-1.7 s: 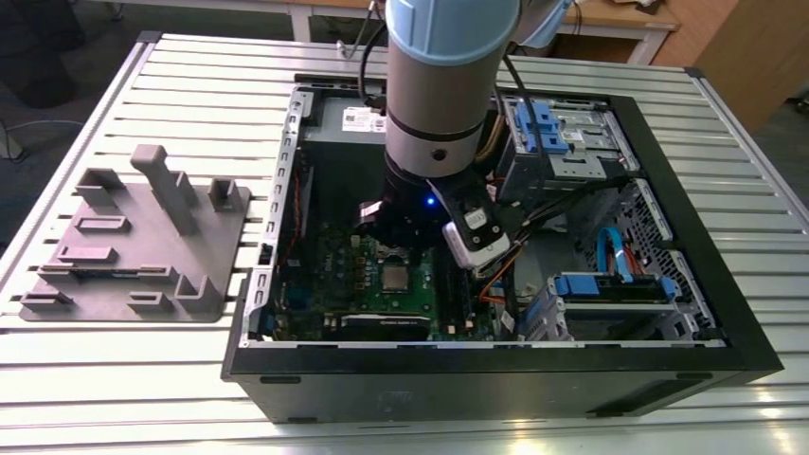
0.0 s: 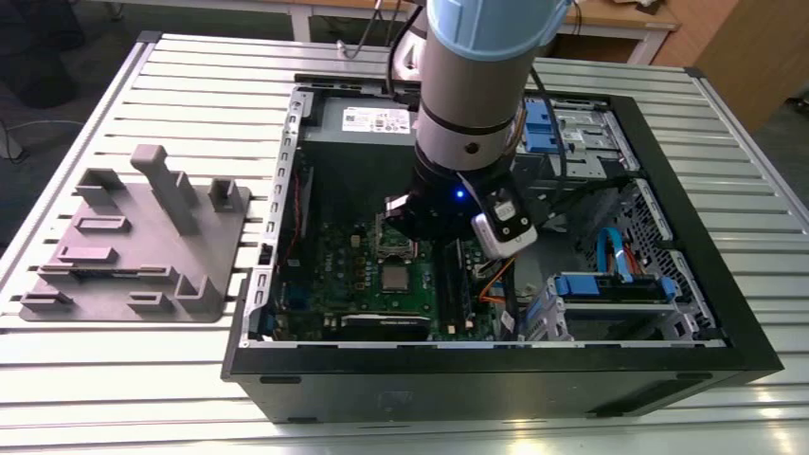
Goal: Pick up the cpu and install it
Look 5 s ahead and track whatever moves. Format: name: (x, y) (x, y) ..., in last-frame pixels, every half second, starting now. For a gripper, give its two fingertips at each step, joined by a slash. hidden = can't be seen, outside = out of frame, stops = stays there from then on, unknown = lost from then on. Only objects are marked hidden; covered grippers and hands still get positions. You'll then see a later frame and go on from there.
gripper: (441, 262)/(440, 262) (443, 254)/(442, 254) (442, 247)/(442, 247) (441, 241)/(440, 241) stops

